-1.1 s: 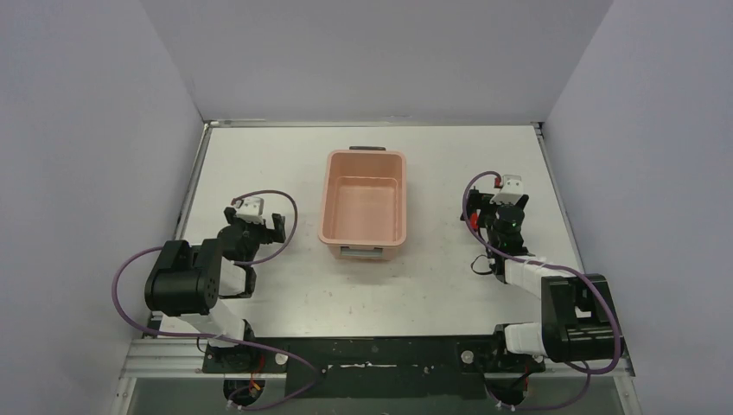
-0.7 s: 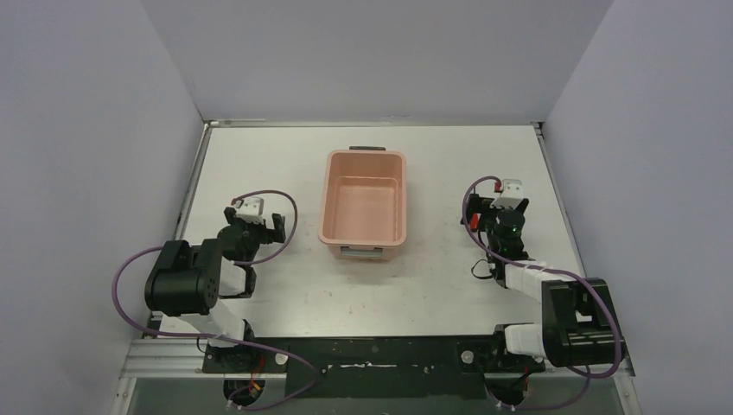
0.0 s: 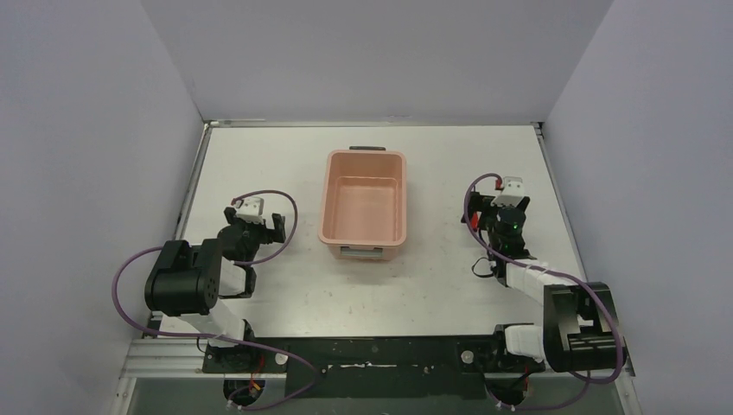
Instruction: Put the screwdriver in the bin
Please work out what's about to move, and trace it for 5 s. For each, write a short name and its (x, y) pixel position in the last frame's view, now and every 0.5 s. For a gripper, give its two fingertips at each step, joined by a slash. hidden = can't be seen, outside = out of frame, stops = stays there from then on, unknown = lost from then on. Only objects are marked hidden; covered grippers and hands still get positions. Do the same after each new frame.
red-handled screwdriver: (474, 210) (474, 210) (474, 210) (474, 210) (474, 210) (474, 210) (476, 210) (484, 194) (498, 165) (487, 157) (445, 155)
right gripper: (464, 220)/(482, 225) (468, 195)/(486, 200) (471, 171)/(489, 174) (473, 176)/(492, 178) (467, 190)/(485, 192) (461, 211)/(480, 212) (471, 213)/(481, 213) (480, 200)/(489, 200) (492, 177)/(503, 178) (481, 172)/(492, 173) (439, 170)/(450, 171)

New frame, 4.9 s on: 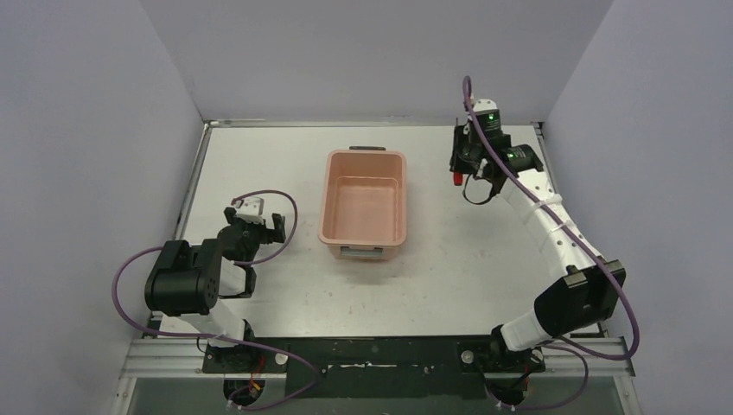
red-handled screwdriver: (457, 154) (398, 160) (374, 170) (369, 192) (370, 204) (372, 212) stops
right gripper: (451, 169)/(463, 170) (393, 175)/(405, 175) (369, 183)/(381, 183) (365, 200)/(376, 200) (362, 209)/(375, 209) (352, 211)/(374, 209) (348, 196)/(372, 195) (357, 191)/(381, 189) (407, 179)/(428, 178) (467, 172)/(488, 175) (491, 177)/(512, 179)

